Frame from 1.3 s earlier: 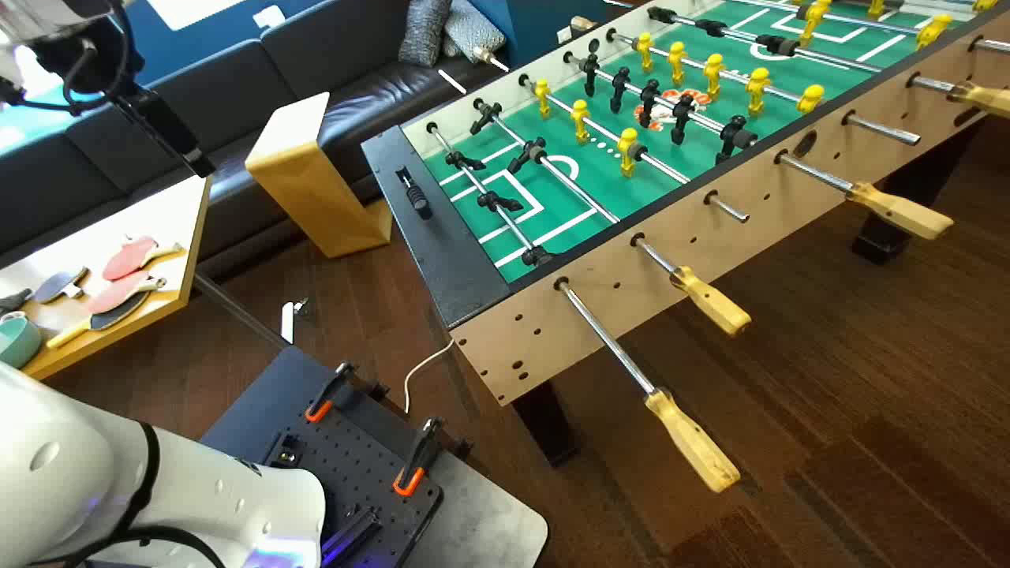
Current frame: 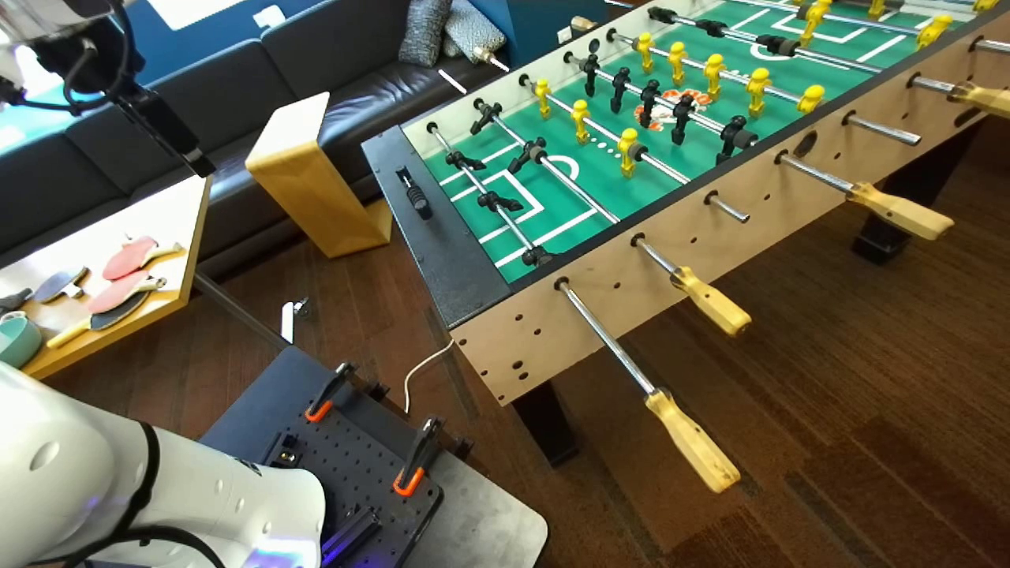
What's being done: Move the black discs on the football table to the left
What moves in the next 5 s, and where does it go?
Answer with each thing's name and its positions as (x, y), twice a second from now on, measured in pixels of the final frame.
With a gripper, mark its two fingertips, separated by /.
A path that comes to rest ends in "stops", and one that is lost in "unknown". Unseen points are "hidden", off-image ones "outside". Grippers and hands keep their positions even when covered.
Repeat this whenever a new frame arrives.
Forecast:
gripper: (210, 170)/(179, 152) (218, 168)/(189, 149) (308, 151)/(283, 127) (346, 171)/(327, 148) (354, 173)/(339, 152) (377, 171)/(373, 164) (400, 178)/(400, 178) (401, 184)/(401, 184) (403, 188)/(403, 188) (411, 192)/(411, 192) (417, 194)/(417, 194)

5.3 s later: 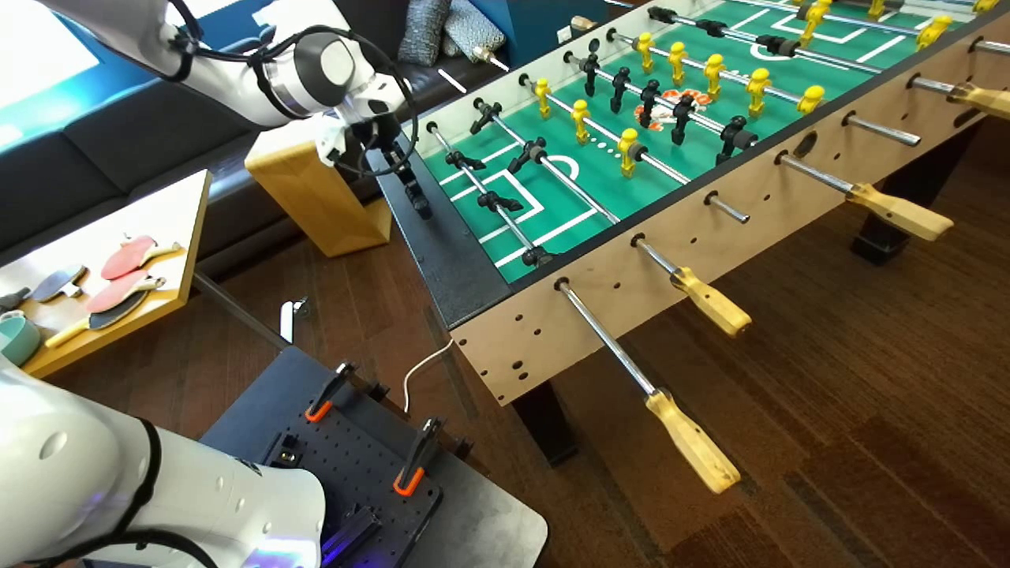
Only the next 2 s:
gripper: (418, 191)/(418, 191) (415, 185)/(415, 185) (411, 178)/(411, 178) (407, 171)/(407, 170) (384, 149)/(384, 149)

